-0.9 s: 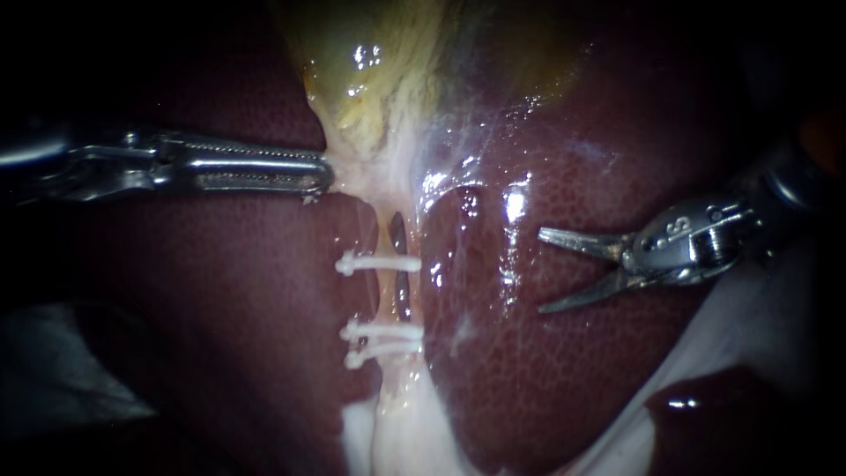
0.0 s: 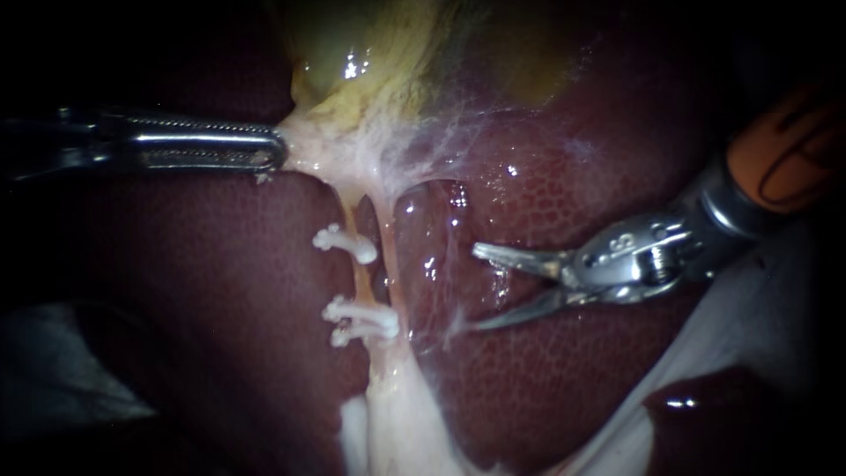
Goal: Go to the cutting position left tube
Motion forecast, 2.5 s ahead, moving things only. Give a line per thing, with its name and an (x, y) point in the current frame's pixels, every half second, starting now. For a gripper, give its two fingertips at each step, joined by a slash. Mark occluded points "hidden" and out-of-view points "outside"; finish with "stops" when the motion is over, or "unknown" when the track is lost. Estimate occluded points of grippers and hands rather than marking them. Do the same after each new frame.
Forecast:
right gripper: (473, 249)/(467, 328) (432, 251)/(425, 326) (391, 254)/(383, 325) (366, 262)/(354, 326) (334, 266)/(325, 325) (289, 266)/(290, 322)

